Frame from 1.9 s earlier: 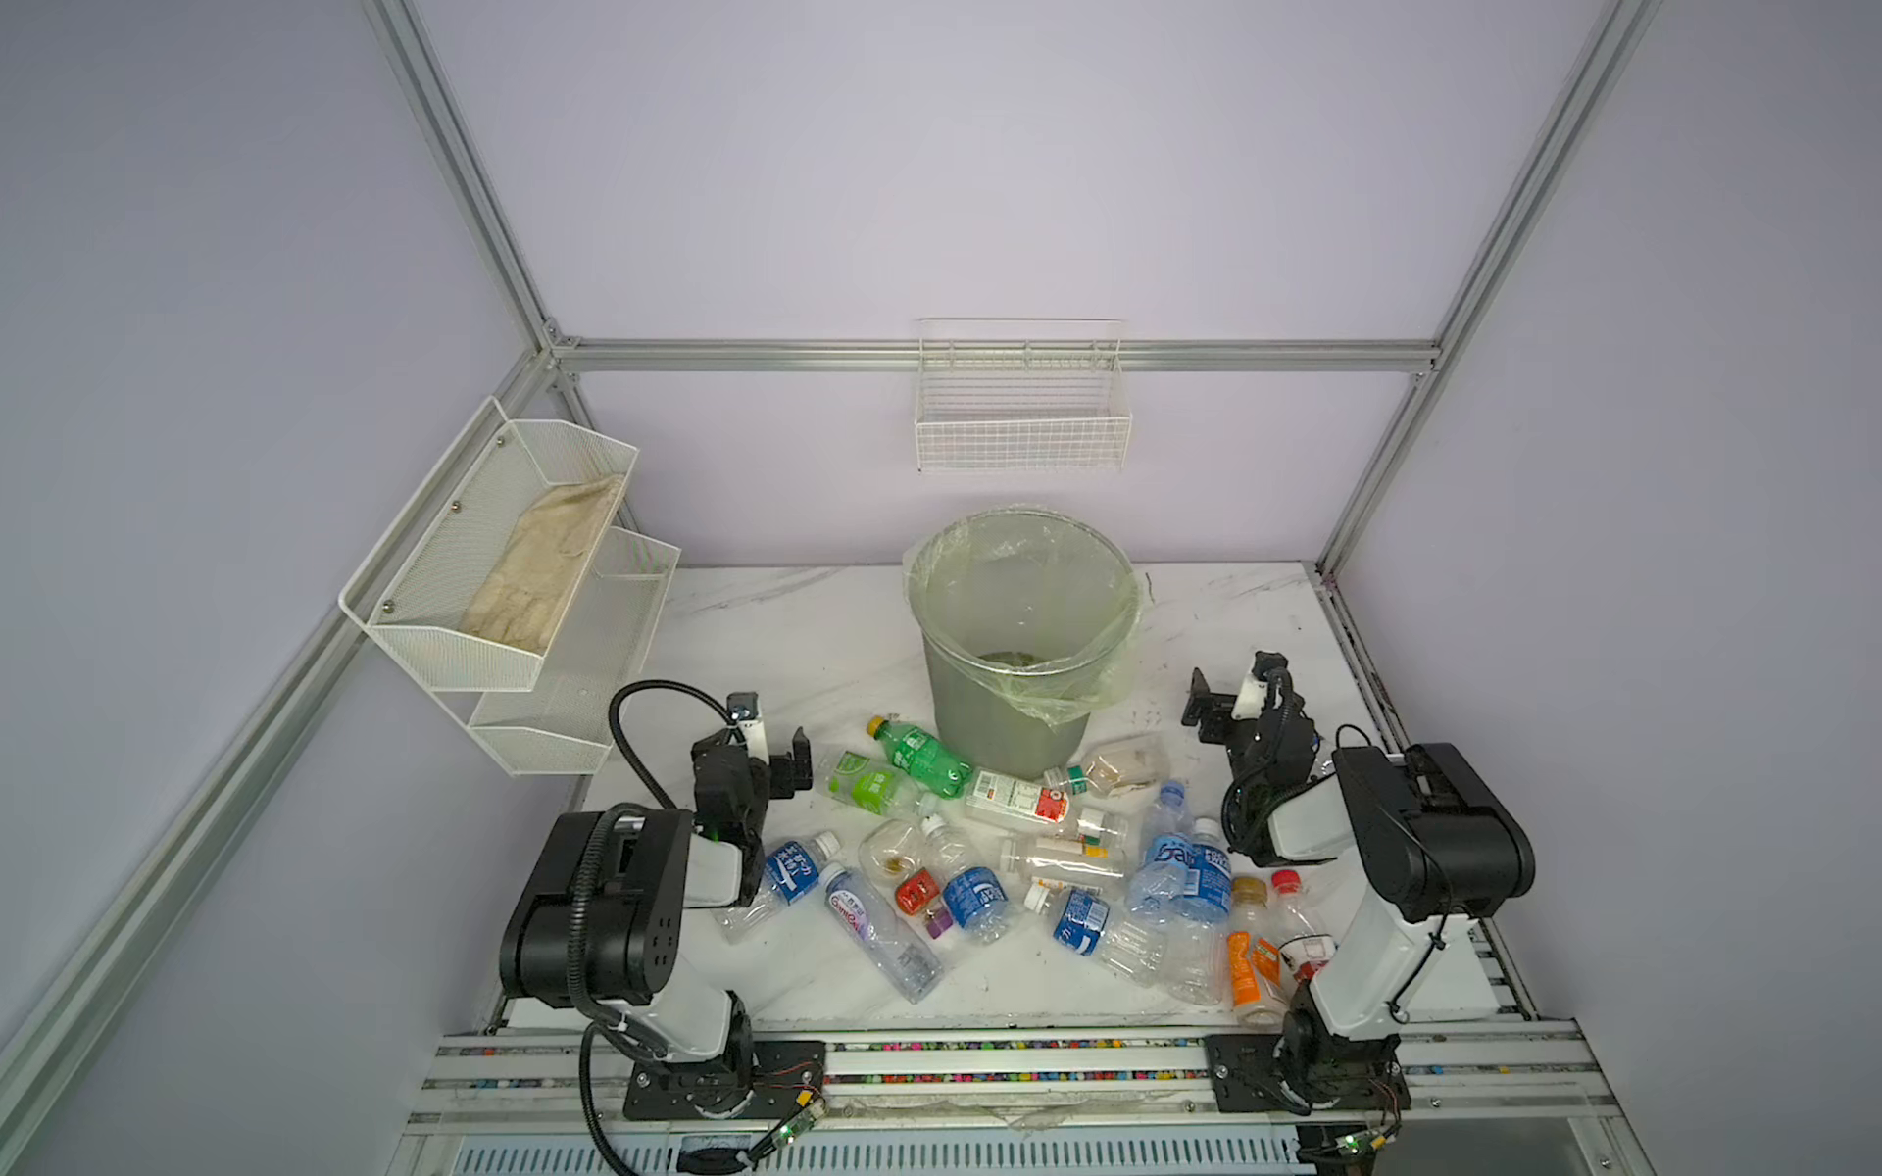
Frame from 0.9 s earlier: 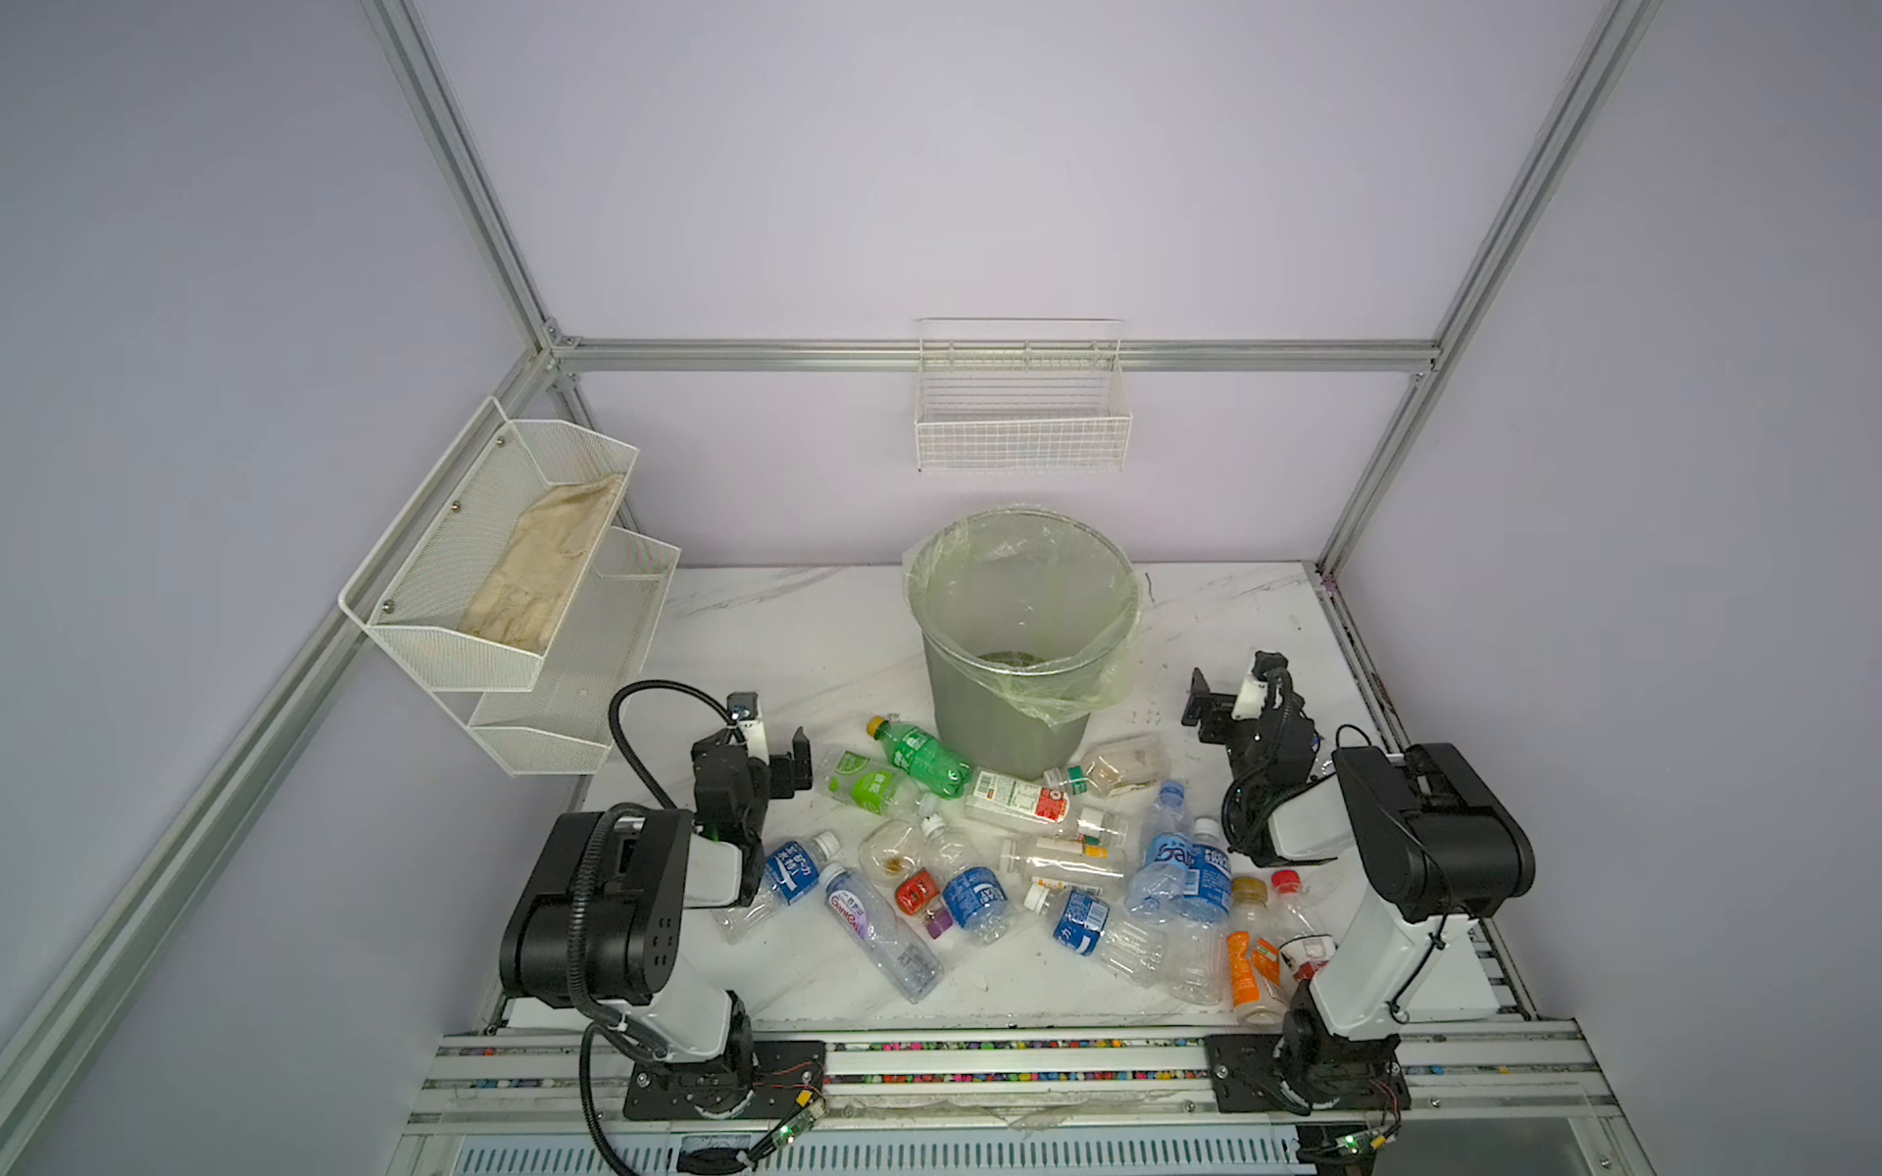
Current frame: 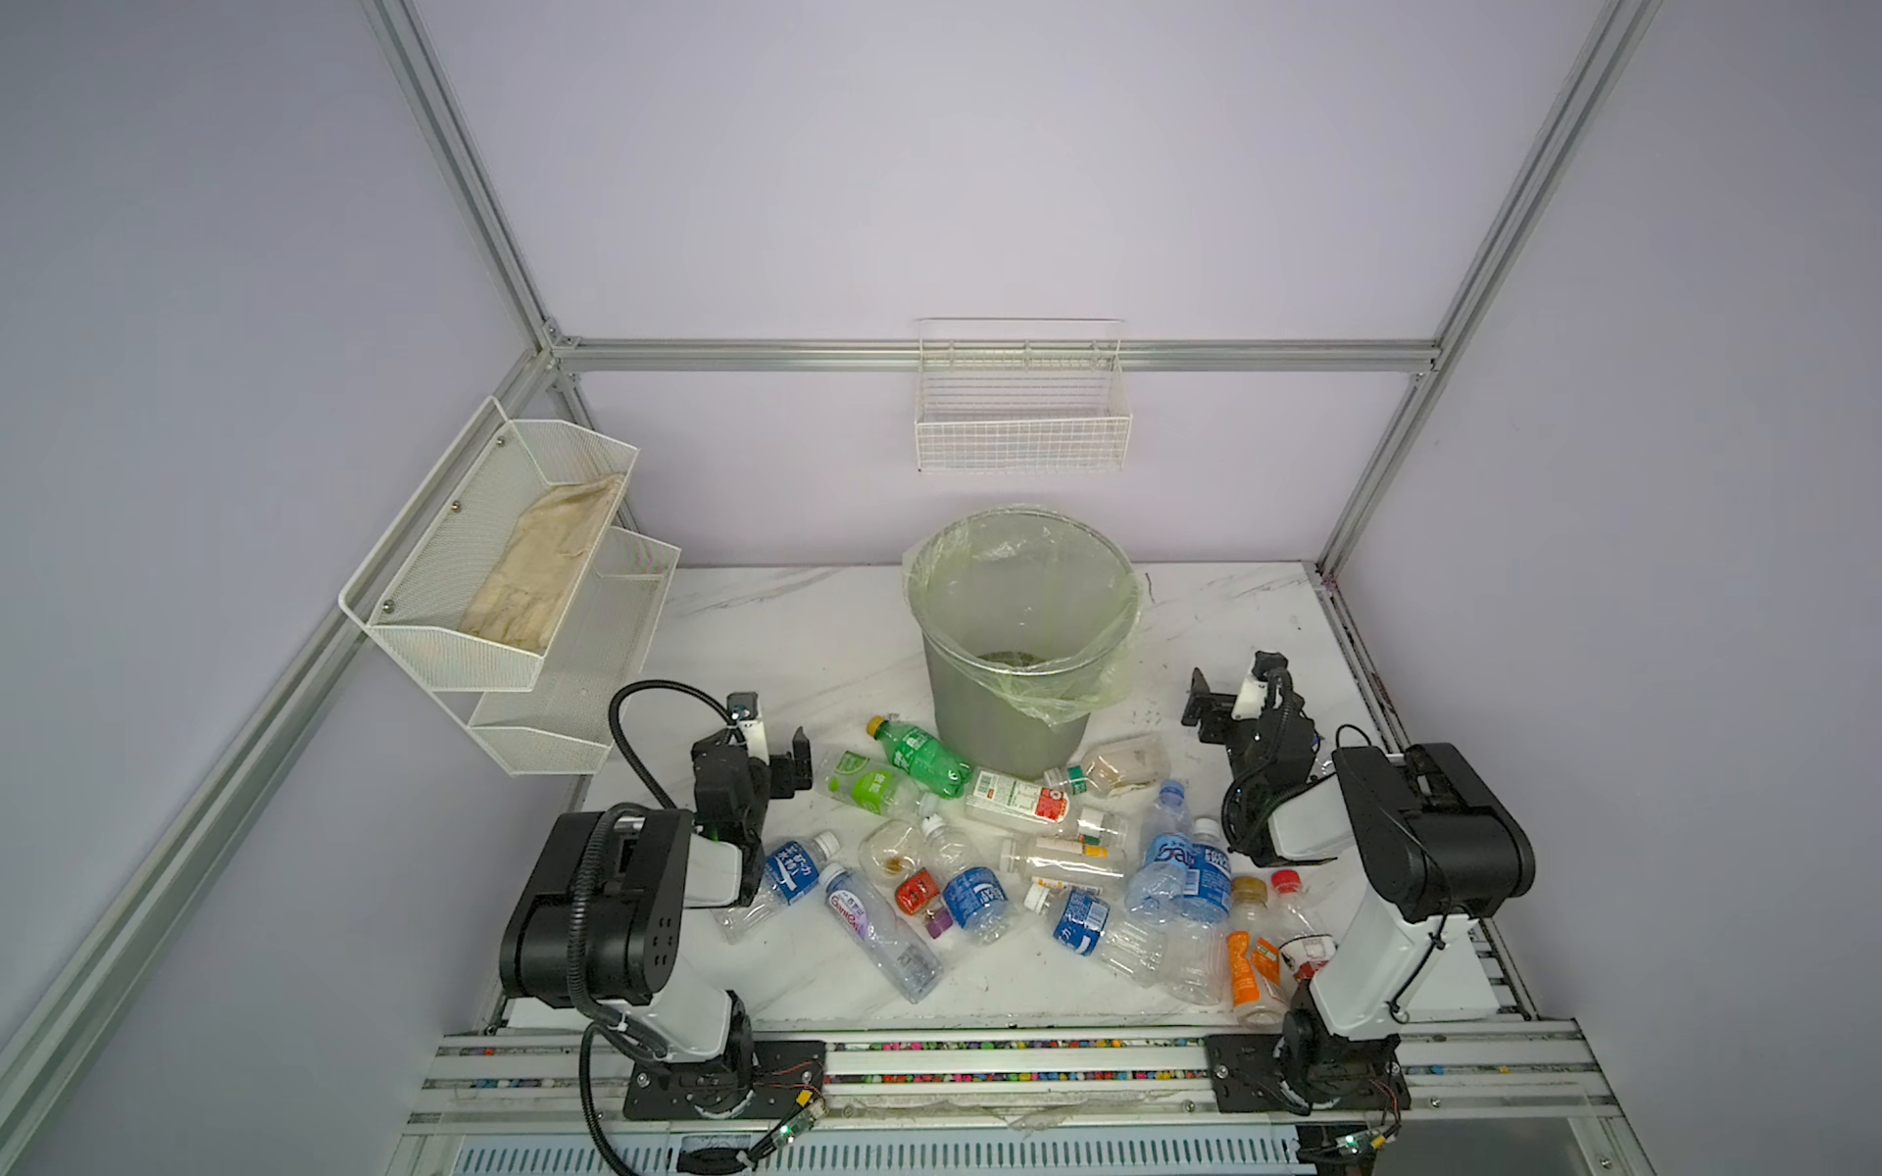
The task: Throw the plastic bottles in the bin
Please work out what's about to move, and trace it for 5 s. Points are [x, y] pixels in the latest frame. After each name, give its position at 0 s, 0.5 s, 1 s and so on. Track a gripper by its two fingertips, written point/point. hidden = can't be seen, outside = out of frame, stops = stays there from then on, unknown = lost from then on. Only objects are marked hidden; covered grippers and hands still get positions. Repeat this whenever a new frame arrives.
robot's left gripper: [727, 731]/[799, 731] [727, 731]/[799, 731] [727, 731]/[799, 731] [727, 731]/[799, 731] [727, 731]/[799, 731] [726, 732]/[799, 732] [686, 687]/[764, 675] [705, 607]/[776, 585] [796, 718]/[862, 709] [821, 747]/[891, 748] [820, 767]/[889, 770]
robot's right gripper: [1194, 672]/[1263, 677] [1194, 672]/[1263, 677] [1194, 672]/[1263, 677] [1194, 672]/[1263, 677] [1194, 672]/[1263, 677] [1194, 672]/[1263, 677] [1229, 594]/[1307, 604] [1237, 589]/[1307, 624] [1243, 699]/[1314, 743] [1220, 702]/[1295, 731] [1230, 680]/[1296, 685]

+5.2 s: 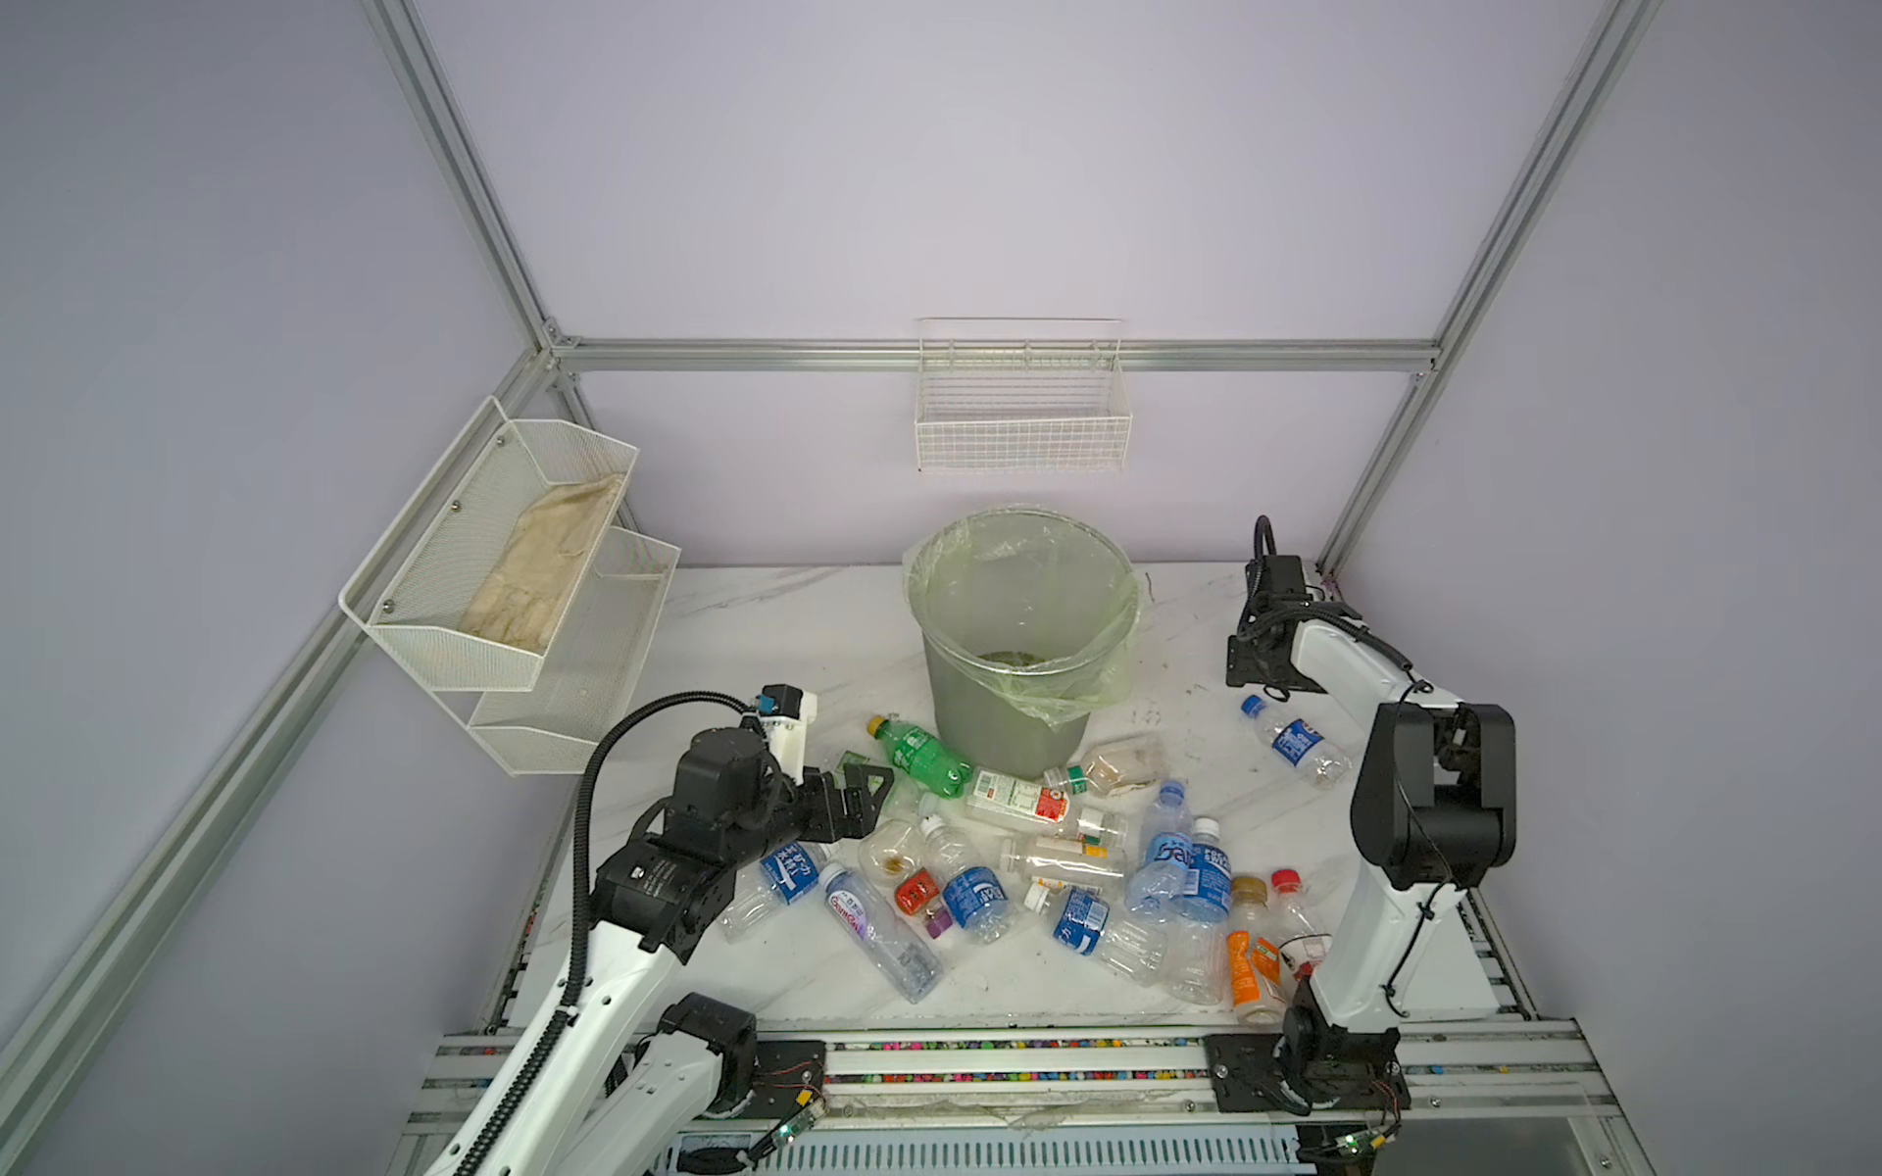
small blue-capped water bottle: [1294, 741] [1295, 742] [1290, 747] [1271, 753] [1250, 755] [1247, 756] [1247, 756] [1240, 756] [1229, 684] [1218, 594] [1176, 512]
robot's right gripper: [1247, 672]/[1313, 676] [1247, 692]/[1312, 689] [1241, 717]/[1301, 712] [1227, 713]/[1268, 711] [1212, 707]/[1240, 709] [1212, 676]/[1282, 686] [1213, 725]/[1285, 740] [1215, 758]/[1248, 766] [1187, 713]/[1213, 718] [1188, 592]/[1219, 598] [1148, 510]/[1175, 514]

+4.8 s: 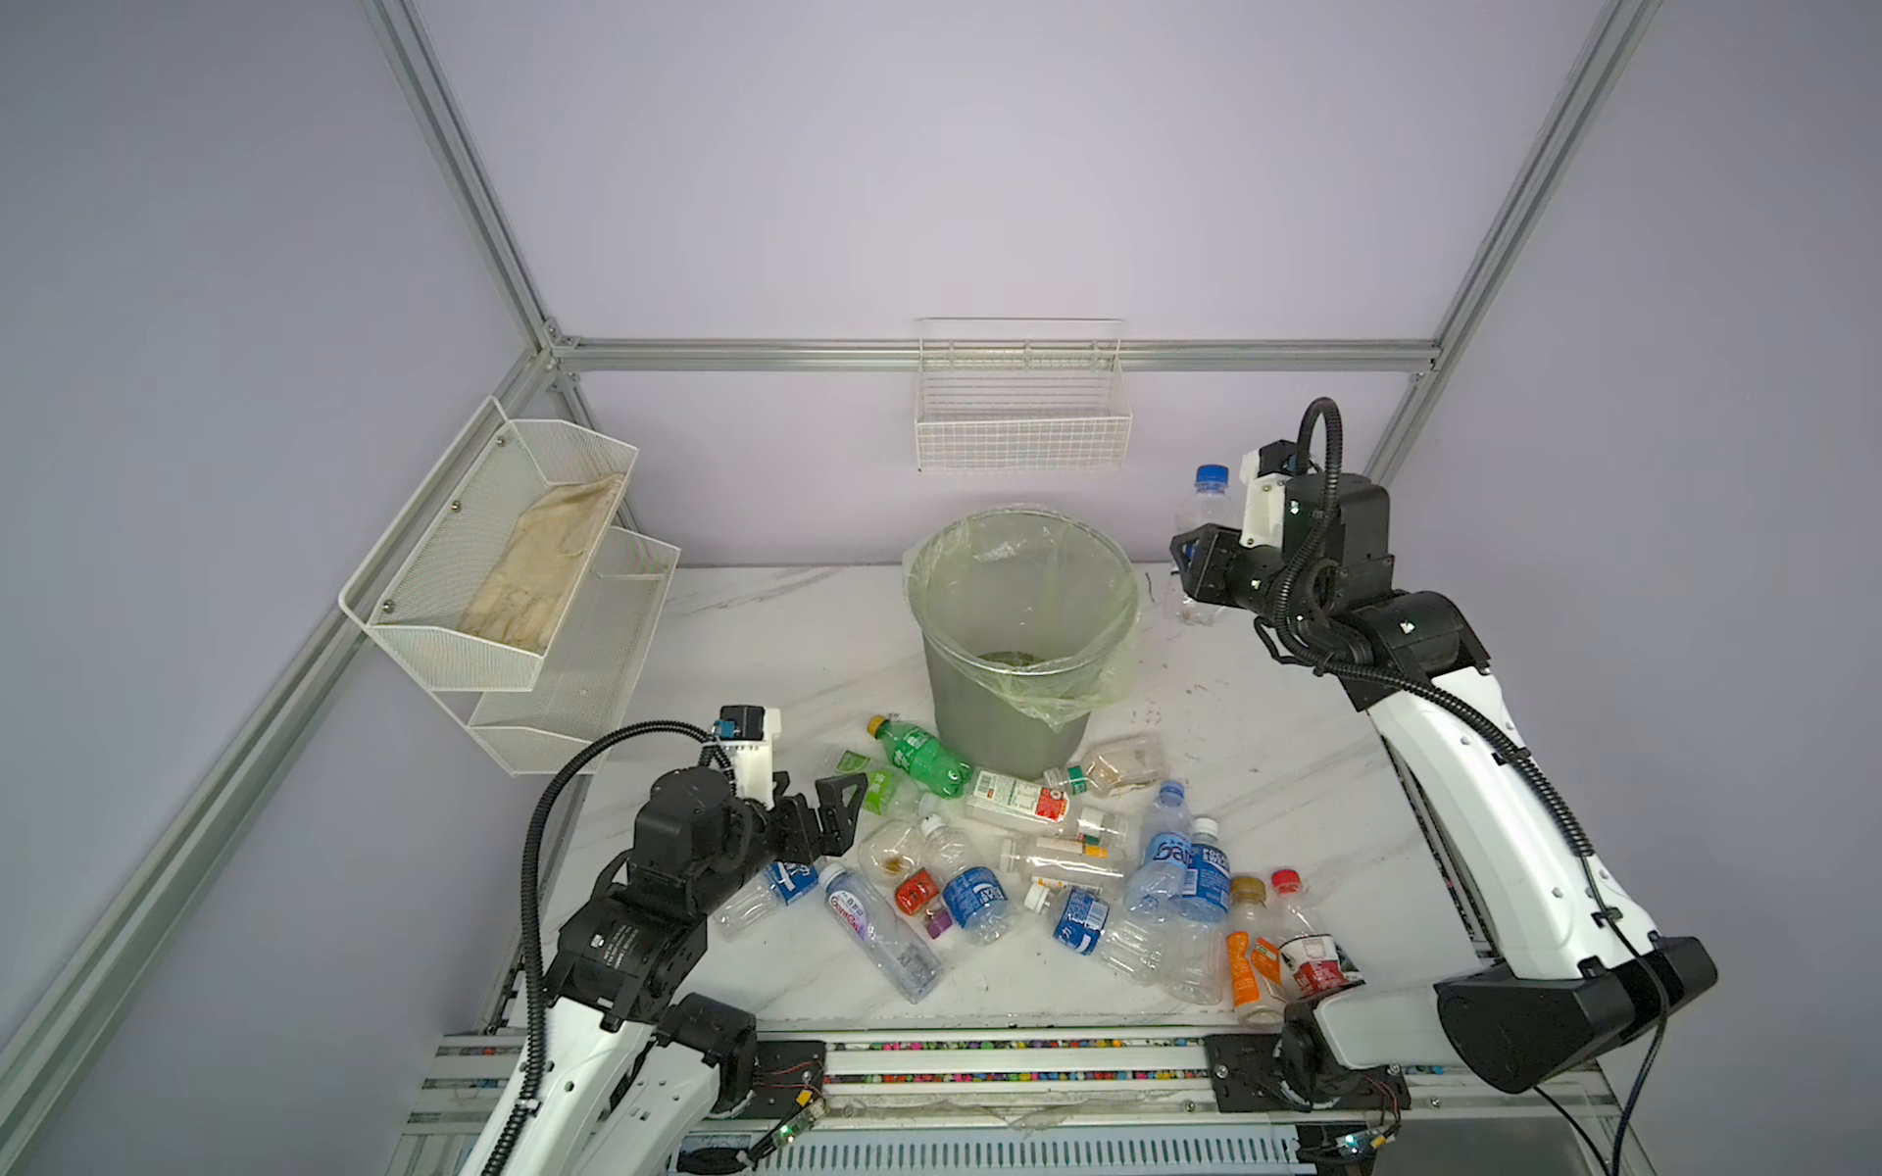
small blue-capped water bottle: [1203, 544] [1126, 485] [1029, 506] hidden hidden hidden hidden hidden hidden hidden hidden
robot's left gripper: [791, 777]/[864, 780] [792, 777]/[865, 780] [793, 778]/[866, 781] [795, 779]/[868, 782] [896, 796]/[964, 827] [1085, 804]/[1149, 849] [1224, 825]/[1291, 868] [1231, 898]/[1298, 950] [1224, 903]/[1285, 948] [1234, 919]/[1291, 963] [1221, 920]/[1276, 962]
robot's right gripper: [1172, 544]/[1201, 550] [1089, 481]/[1117, 484] [981, 511]/[1054, 515] [1054, 485]/[1133, 495] [1201, 541]/[1278, 574] [1249, 564]/[1299, 567] [1262, 562]/[1292, 559] [1259, 571]/[1288, 570] [1262, 576]/[1295, 581] [1276, 580]/[1309, 587] [1309, 584]/[1338, 593]

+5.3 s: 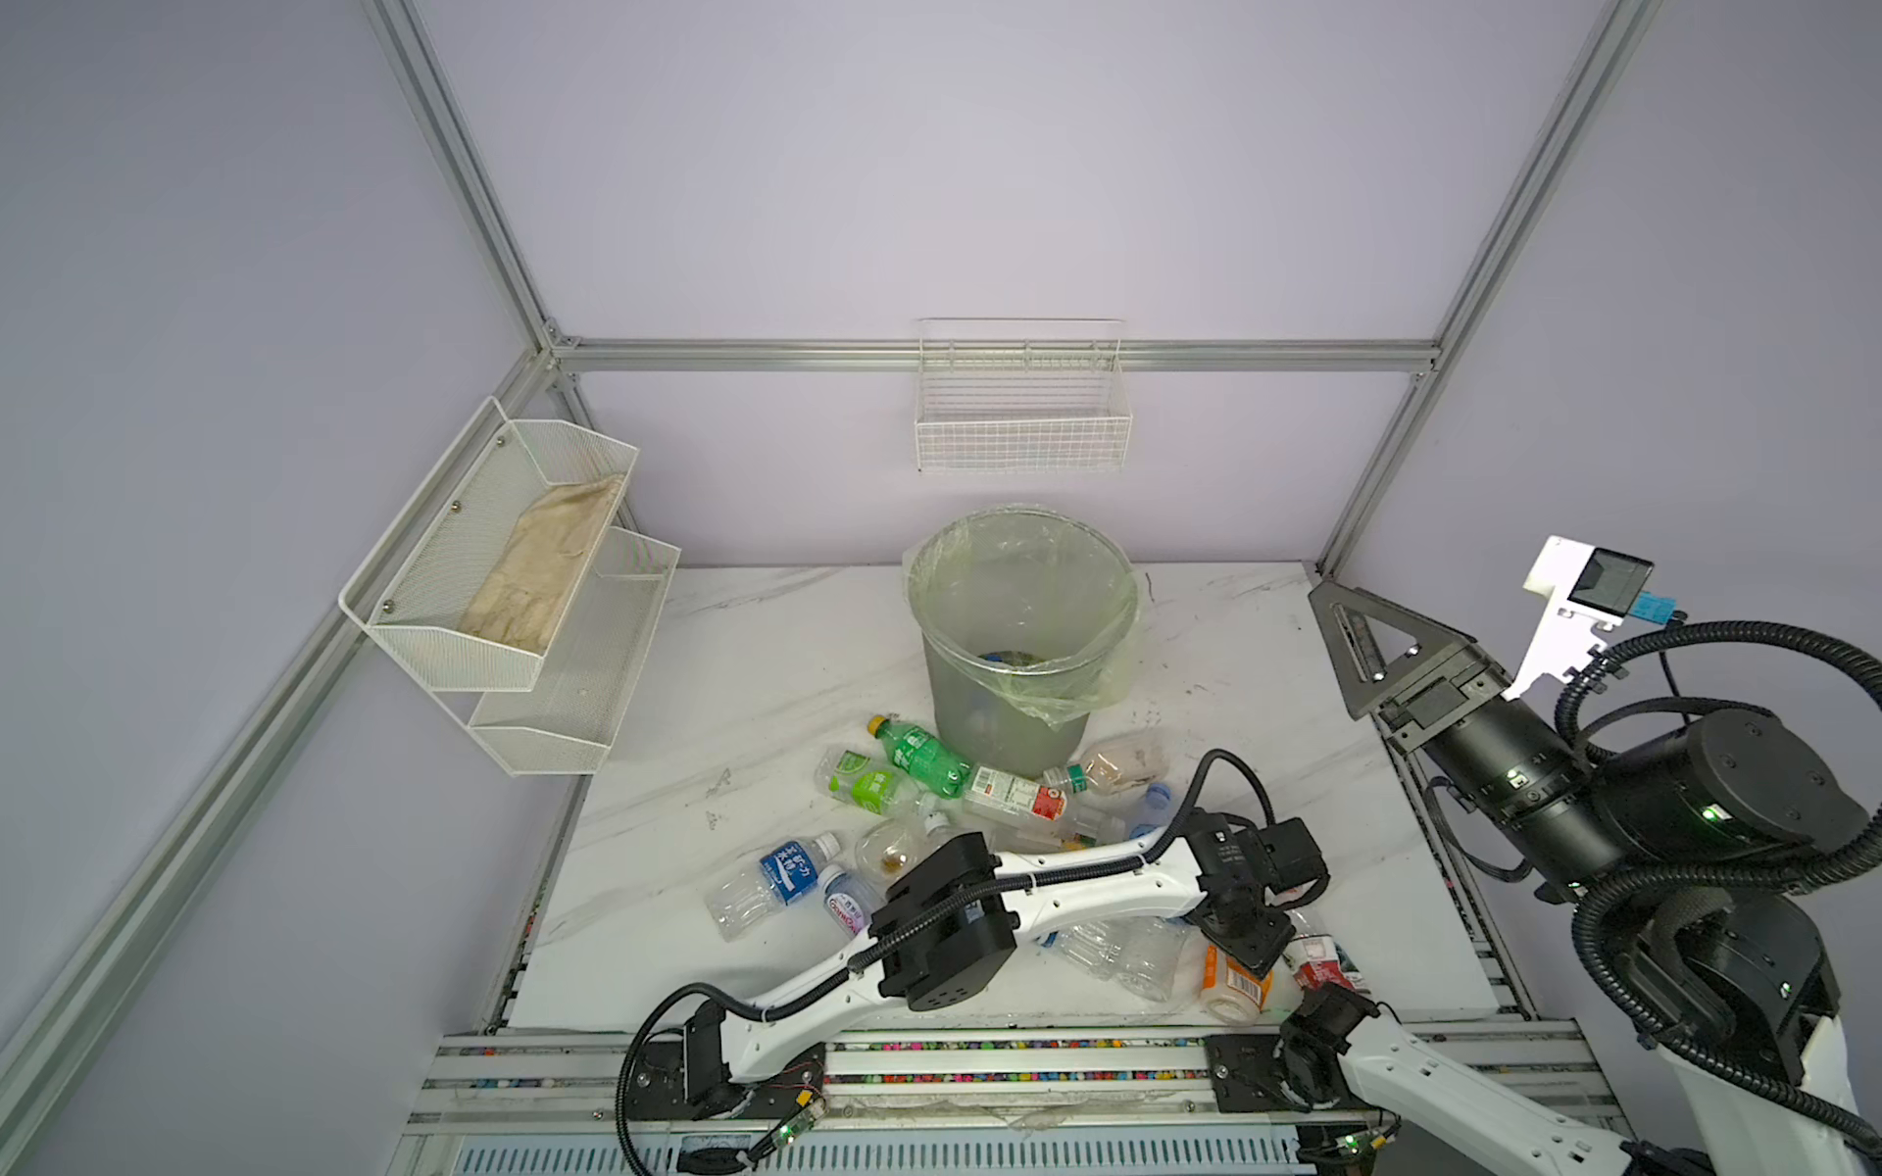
orange-label bottle: [1238, 953] [1238, 941] [1238, 929] [1246, 910] [1261, 911] [1265, 909] [1259, 902] [1249, 898] [1250, 894] stops
robot's left gripper: [1220, 921]/[1271, 959] [1222, 921]/[1254, 945] [1229, 916]/[1252, 932] [1227, 893]/[1247, 907] [1223, 873]/[1260, 898] [1221, 871]/[1273, 905] [1229, 875]/[1284, 906] [1234, 879]/[1292, 912] [1234, 881]/[1278, 905] [1246, 883]/[1269, 895] [1246, 880]/[1268, 892]
robot's right gripper: [1308, 584]/[1338, 593] [1299, 586]/[1332, 597] [1304, 591]/[1337, 602] [1317, 592]/[1348, 603] [1316, 592]/[1348, 604] [1321, 594]/[1353, 606] [1320, 597]/[1358, 616] [1321, 600]/[1360, 621] [1325, 602]/[1364, 624] [1333, 604]/[1372, 627] [1345, 606]/[1381, 629]

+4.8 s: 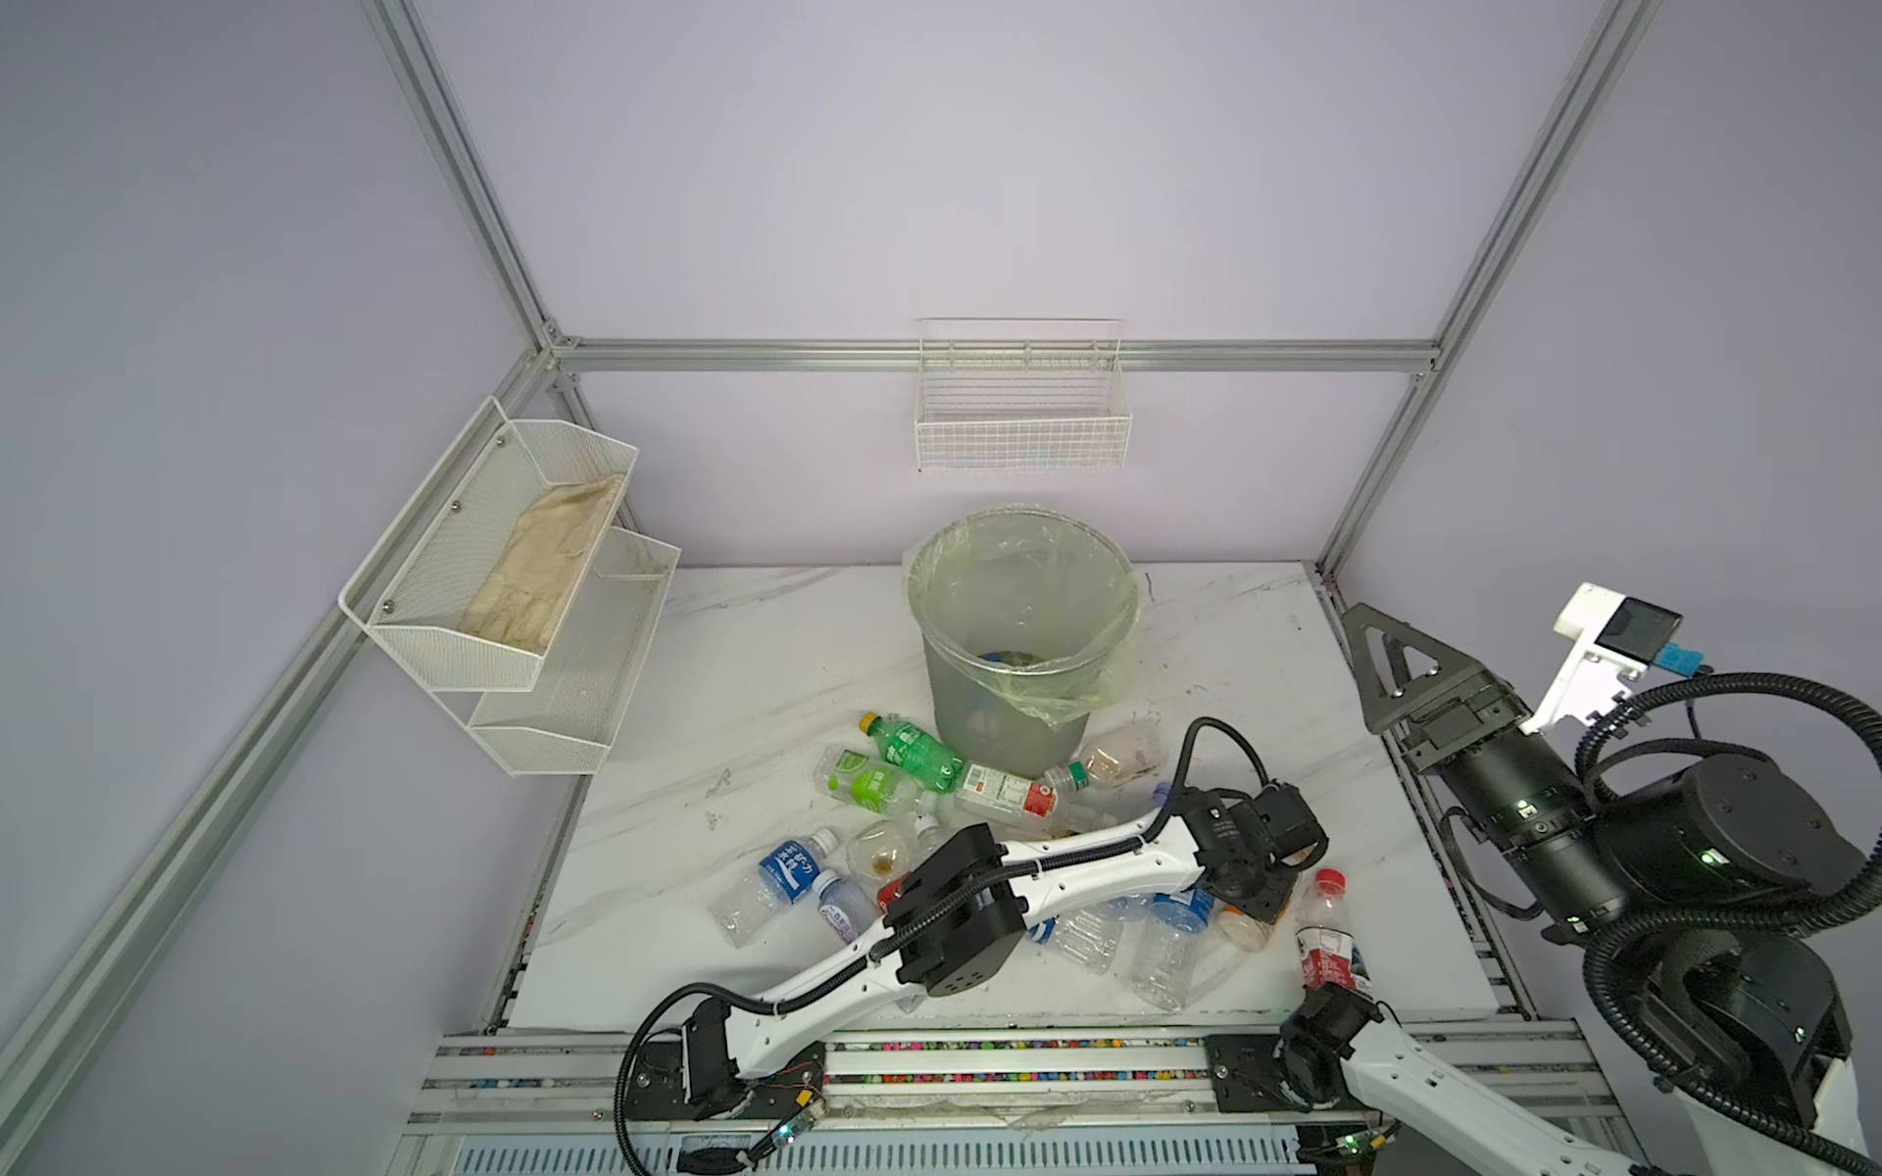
orange-label bottle: [1253, 888] [1250, 873] [1249, 852] [1262, 804] [1235, 725] [1146, 613] [1062, 547] hidden hidden hidden hidden
tall white-capped blue-label bottle: [1179, 917] [1179, 914] [1173, 915] [1185, 916] [1210, 927] [1249, 945] [1262, 951] [1254, 947] stops
robot's left gripper: [1247, 883]/[1269, 895] [1244, 866]/[1264, 878] [1236, 858]/[1255, 869] [1250, 816]/[1269, 828] [1207, 730]/[1228, 740] [1118, 614]/[1140, 622] [1000, 558]/[1021, 562] [960, 557]/[1054, 583] [1027, 633]/[1121, 683] [1085, 773]/[1169, 840] [1168, 872]/[1239, 936]
robot's right gripper: [1342, 606]/[1379, 629] [1346, 605]/[1382, 629] [1355, 602]/[1390, 626] [1385, 600]/[1417, 625] [1443, 592]/[1471, 617] [1417, 595]/[1451, 621] [1332, 591]/[1389, 629] [1277, 635]/[1350, 691] [1282, 666]/[1355, 728] [1267, 670]/[1342, 731] [1250, 646]/[1328, 702]

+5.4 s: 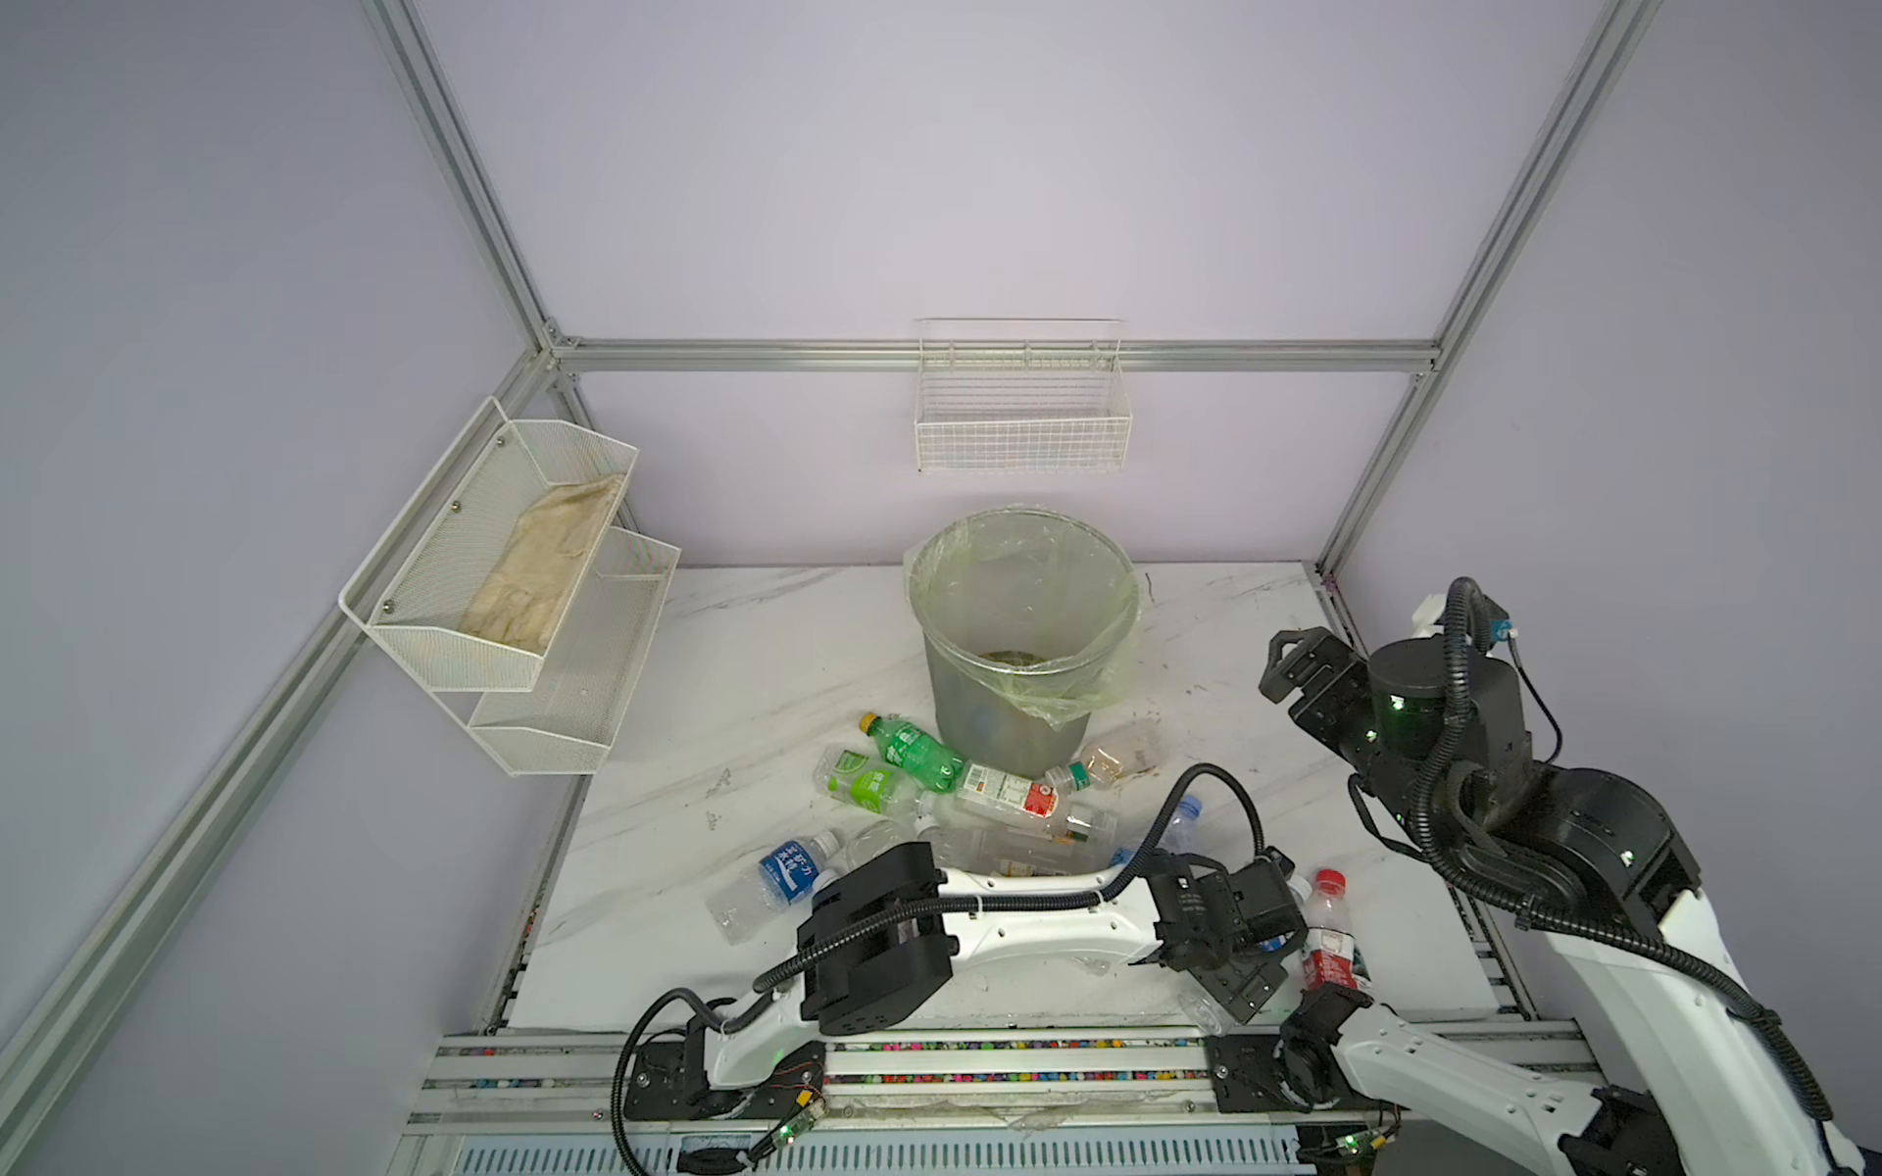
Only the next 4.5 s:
tall white-capped blue-label bottle: [1241, 944] [1244, 947] [1238, 929] [1241, 857] [1203, 688] [1095, 558] hidden hidden hidden hidden
robot's left gripper: [1190, 917]/[1259, 986] [1213, 920]/[1281, 987] [1220, 937]/[1252, 970] [1215, 866]/[1247, 895] [1171, 707]/[1209, 730] [1066, 583]/[1102, 598] [966, 519]/[1052, 537] [906, 517]/[1001, 539] [902, 583]/[992, 605] [883, 627]/[971, 648]
robot's right gripper: [1275, 637]/[1351, 694] [1285, 638]/[1361, 696] [1290, 645]/[1366, 703] [1294, 645]/[1369, 703] [1330, 620]/[1402, 681] [1258, 655]/[1333, 706] [1188, 725]/[1256, 785] [1303, 751]/[1359, 829] [1376, 866]/[1418, 945] [1344, 853]/[1378, 925]

